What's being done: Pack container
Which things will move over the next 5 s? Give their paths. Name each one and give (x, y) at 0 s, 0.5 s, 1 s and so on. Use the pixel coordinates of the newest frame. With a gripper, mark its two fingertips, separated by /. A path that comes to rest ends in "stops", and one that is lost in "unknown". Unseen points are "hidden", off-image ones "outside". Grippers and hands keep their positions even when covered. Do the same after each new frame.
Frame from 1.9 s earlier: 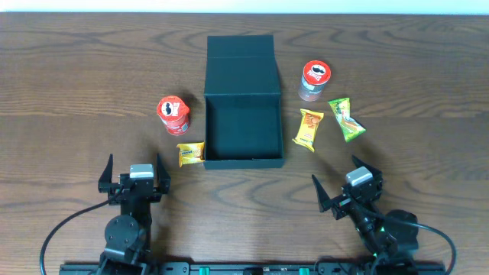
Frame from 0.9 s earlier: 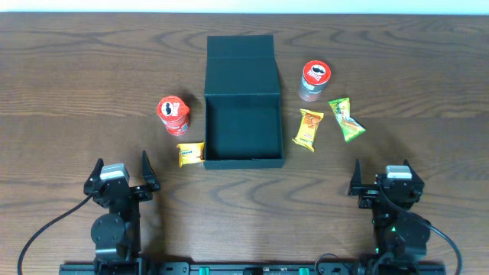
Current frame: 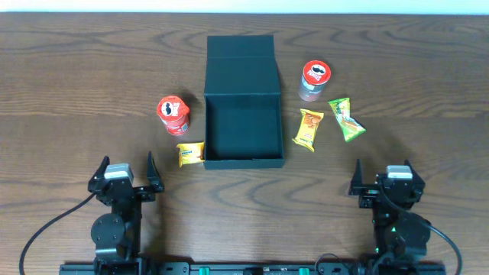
left gripper: (106, 156)/(150, 151) (92, 145)/(142, 142) (18, 40)/(94, 37) (58, 42)/(123, 42) (115, 71)/(165, 71) (143, 90)/(188, 92) (127, 128)/(173, 130) (144, 121)/(184, 122) (157, 114)/(195, 115) (152, 112)/(188, 111) (154, 110)/(189, 109)
right gripper: (358, 159)/(407, 160) (388, 144)/(448, 150) outside (399, 61)/(458, 61) (351, 74)/(402, 74) (325, 77)/(372, 77) (316, 98)/(361, 96) (298, 96)/(344, 96) (288, 95)/(334, 93) stops

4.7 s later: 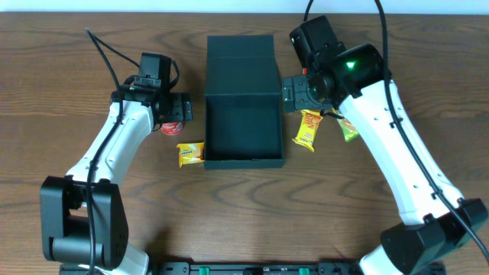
red Pringles can: (171, 115) (172, 116) (172, 117) (173, 116) (205, 114) (222, 129) (222, 139) stops
left gripper: (153, 110)/(190, 109) (155, 110)/(187, 110) (158, 111)/(185, 110) (156, 108)/(183, 108) (185, 110)/(213, 114) (206, 124)/(234, 130) (210, 133)/(236, 138) (210, 134)/(237, 139) (211, 126)/(241, 132) (209, 118)/(244, 125) (186, 112)/(226, 120)
right gripper: (287, 95)/(332, 93) (286, 95)/(332, 93) (286, 95)/(332, 93) (286, 95)/(332, 93) (285, 95)/(332, 93) (285, 96)/(332, 93) (286, 97)/(332, 94) (286, 97)/(332, 94) (287, 98)/(332, 95) (287, 99)/(333, 96) (280, 113)/(321, 108)

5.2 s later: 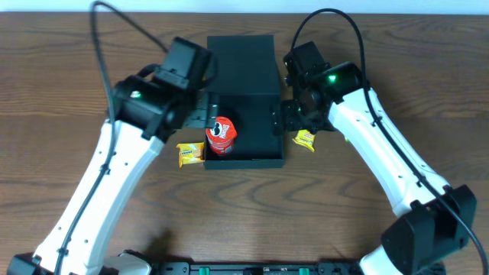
red Pringles can: (222, 136) (220, 136) (219, 135) (219, 135) (219, 135) (219, 135) (221, 135) (234, 137) (246, 137) (251, 137) (251, 137)
left gripper: (171, 107)/(215, 114) (153, 111)/(197, 115) (139, 114)/(183, 115) (138, 114)/(182, 114) (138, 114)/(182, 114) (138, 114)/(182, 114) (138, 114)/(182, 114) (138, 114)/(182, 114) (139, 114)/(183, 114) (146, 111)/(189, 111) (156, 104)/(197, 103)
right gripper: (275, 121)/(313, 116) (253, 128)/(287, 121) (234, 132)/(265, 124) (230, 129)/(260, 122) (229, 131)/(255, 125) (229, 131)/(254, 125) (230, 131)/(254, 125) (240, 132)/(259, 127) (251, 131)/(265, 127) (264, 116)/(281, 111) (290, 80)/(322, 79)

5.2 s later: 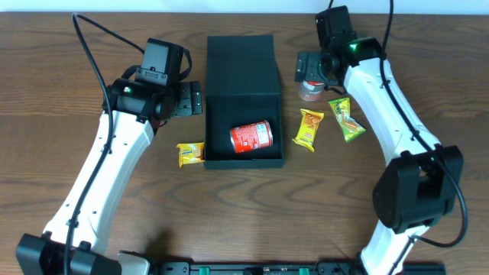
grey Pringles can with red lid: (314, 80) (313, 81) (329, 76) (332, 76) (332, 76) (332, 76) (331, 77) (329, 78) (320, 81) (312, 71) (276, 89)
left gripper: (157, 102)/(199, 101) (157, 103)/(199, 102) (157, 104)/(199, 103) (157, 105)/(199, 104) (157, 105)/(199, 104) (157, 105)/(199, 104) (157, 105)/(199, 104) (157, 105)/(199, 105) (157, 105)/(199, 105) (154, 105)/(195, 104) (118, 100)/(169, 96)
right gripper: (298, 69)/(336, 71) (291, 72)/(327, 76) (303, 70)/(336, 75) (304, 58)/(343, 61) (313, 56)/(350, 62) (318, 58)/(351, 65) (318, 61)/(347, 67) (318, 64)/(344, 70) (309, 67)/(335, 73) (303, 58)/(331, 62) (267, 76)/(295, 77)

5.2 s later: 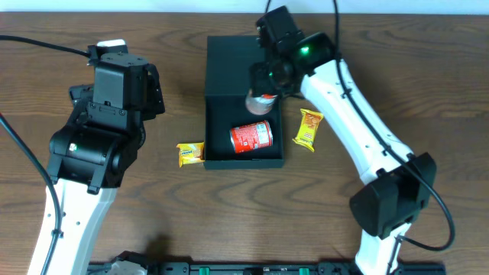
grey Pringles can with red lid: (262, 96) (234, 106) (232, 115) (222, 122) (219, 123) (219, 123) (219, 123) (219, 123) (219, 123) (222, 122) (234, 119)
right gripper: (253, 83)/(280, 83) (231, 91)/(257, 94) (235, 99)/(257, 108) (239, 100)/(262, 117) (244, 100)/(264, 114) (249, 102)/(265, 109) (239, 108)/(254, 112) (236, 110)/(250, 114) (235, 112)/(248, 115) (236, 113)/(251, 115) (257, 110)/(271, 112)

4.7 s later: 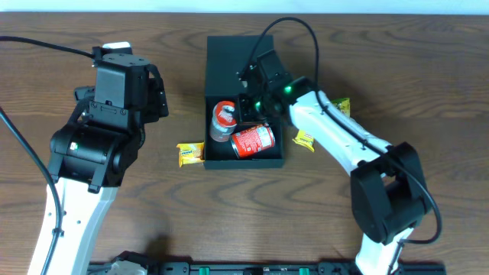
grey Pringles can with red lid: (223, 121) (240, 118) (241, 118) (241, 118) (241, 118) (241, 118) (244, 117) (248, 116) stops
left gripper: (108, 101)/(164, 96) (108, 101)/(164, 96) (141, 107)/(182, 104) (177, 113)/(202, 113) (210, 119)/(220, 120) (217, 120)/(226, 122) (220, 118)/(228, 120) (222, 116)/(229, 118) stops
right gripper: (236, 113)/(251, 115) (268, 108)/(281, 111) (295, 103)/(314, 107) (321, 99)/(346, 103) (345, 95)/(374, 100) stops

